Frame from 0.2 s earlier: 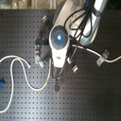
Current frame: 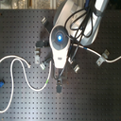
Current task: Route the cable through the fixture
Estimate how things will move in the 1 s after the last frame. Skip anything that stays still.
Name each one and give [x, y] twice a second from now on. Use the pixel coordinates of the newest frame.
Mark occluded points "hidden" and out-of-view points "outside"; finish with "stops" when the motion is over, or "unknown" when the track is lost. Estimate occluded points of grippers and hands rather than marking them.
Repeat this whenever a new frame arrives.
white cable: [51, 64] [49, 63] [48, 63]

